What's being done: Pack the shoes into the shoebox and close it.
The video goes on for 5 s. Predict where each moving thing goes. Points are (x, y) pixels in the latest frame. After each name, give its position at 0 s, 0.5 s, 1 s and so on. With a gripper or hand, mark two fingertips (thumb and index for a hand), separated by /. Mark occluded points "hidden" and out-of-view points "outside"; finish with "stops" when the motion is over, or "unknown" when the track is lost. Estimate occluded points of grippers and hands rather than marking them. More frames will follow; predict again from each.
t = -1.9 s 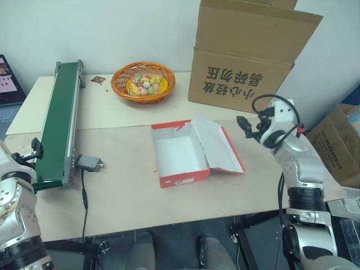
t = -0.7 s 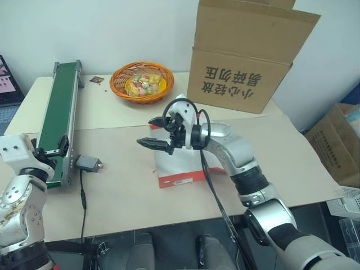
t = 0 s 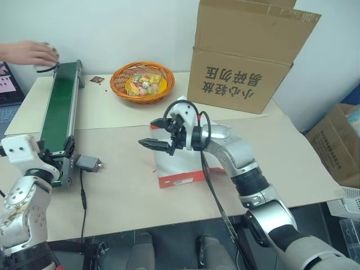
white child's sneaker: (46, 60) (62, 70) (59, 82) (55, 97) (50, 115) (45, 138) (46, 155) (50, 156) (59, 143) (83, 132) (125, 122)
left gripper: (41, 141)/(71, 136) (43, 138)/(73, 135) (33, 151)/(64, 148) (30, 153)/(62, 148) (25, 150)/(57, 145) (15, 149)/(47, 143) (30, 160)/(58, 159) (36, 162)/(55, 163) (43, 150)/(56, 149) (67, 137)/(79, 138) (107, 128)/(120, 128)
right gripper: (138, 141)/(150, 123) (138, 142)/(150, 125) (143, 146)/(155, 129) (148, 152)/(162, 136) (145, 155)/(158, 137) (143, 156)/(155, 138) (143, 153)/(156, 135) (143, 149)/(156, 132) (144, 147)/(158, 131) (142, 122)/(149, 122) (141, 118)/(148, 123)
human hand on the left: (48, 44)/(58, 54) (44, 39)/(49, 46) outside outside outside outside outside outside outside outside outside

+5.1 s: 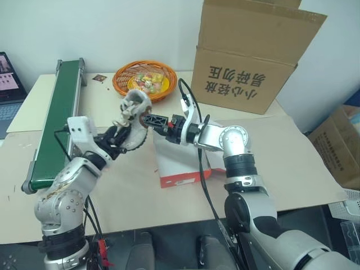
red shoebox: (182, 152) (182, 152) (182, 152) (182, 152) (184, 153) (188, 154) (190, 153) stops
white child's sneaker: (134, 120) (150, 125) (151, 121) (162, 116) (180, 126) (196, 145) (196, 153) (193, 151) stops
white child's sneaker: hidden hidden hidden hidden hidden hidden hidden hidden hidden (1, 80) (41, 68)
left gripper: (115, 126)/(129, 126) (137, 130)/(149, 129) (138, 125)/(151, 127) (142, 128)/(152, 135) (142, 138)/(153, 152) (140, 138)/(154, 161) (143, 137)/(158, 161) (143, 136)/(159, 161) (141, 133)/(158, 156) (72, 128)/(102, 130) (45, 136)/(77, 134)
right gripper: (141, 118)/(148, 124) (142, 115)/(148, 125) (150, 116)/(154, 120) (162, 113)/(165, 116) (177, 120)/(180, 123) (189, 138)/(192, 139) (186, 148)/(190, 146) (178, 145)/(186, 140) (172, 124)/(188, 115) (153, 146)/(166, 125) (155, 145)/(168, 126)

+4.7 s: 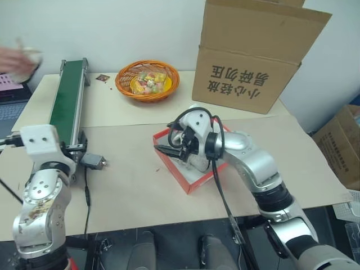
white child's sneaker: (25, 65) (51, 70) (66, 78) (62, 93) (58, 110) (54, 131) (51, 138) (56, 106) (95, 100) (134, 95) (143, 92)
left gripper: (51, 133)/(83, 130) (41, 139)/(73, 136) (35, 144)/(67, 142) (36, 148)/(68, 146) (36, 150)/(68, 149) (37, 154)/(66, 153) (38, 150)/(61, 149) (41, 120)/(63, 122) (75, 111)/(97, 119) (110, 102)/(132, 115) (117, 98)/(140, 114)
right gripper: (154, 146)/(166, 125) (155, 144)/(169, 126) (156, 144)/(171, 127) (156, 146)/(171, 129) (156, 147)/(171, 130) (156, 146)/(171, 129) (157, 143)/(172, 127) (157, 139)/(172, 126) (156, 127)/(169, 125) (156, 115)/(166, 124) (157, 109)/(164, 122)
human hand on the left: (24, 51)/(34, 62) (13, 58)/(20, 65) (7, 63)/(12, 67) outside outside outside outside outside outside outside outside

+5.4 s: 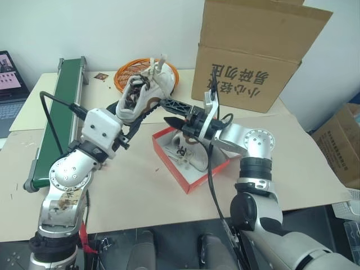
white child's sneaker: (146, 94) (161, 113) (160, 109) (161, 107) (172, 92) (181, 87) (181, 124) (183, 153) (181, 159) stops
left gripper: (121, 101)/(143, 116) (140, 121)/(159, 136) (139, 119)/(158, 134) (139, 118)/(157, 133) (138, 114)/(159, 134) (136, 120)/(156, 143) (132, 152)/(144, 177) (135, 150)/(147, 176) (136, 149)/(149, 175) (136, 149)/(149, 174) (138, 147)/(151, 173)
right gripper: (159, 102)/(164, 118) (163, 80)/(168, 106) (165, 85)/(168, 102) (166, 91)/(169, 99) (179, 77)/(180, 86) (184, 72)/(185, 80) (169, 110)/(174, 106) (171, 143)/(176, 137) (168, 144)/(173, 138) (166, 125)/(171, 120) (182, 113)/(186, 111)

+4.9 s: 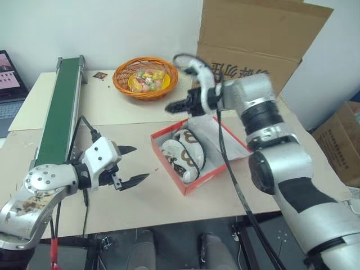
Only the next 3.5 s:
left gripper: (137, 148)/(150, 174) (142, 143)/(157, 168) (148, 141)/(161, 165) stops
right gripper: (165, 110)/(169, 106) (250, 127)/(253, 127) (256, 170)/(266, 156) (235, 161)/(240, 155) (220, 146)/(226, 141) (202, 125)/(205, 126) (183, 118)/(186, 116) (179, 148)/(183, 144)

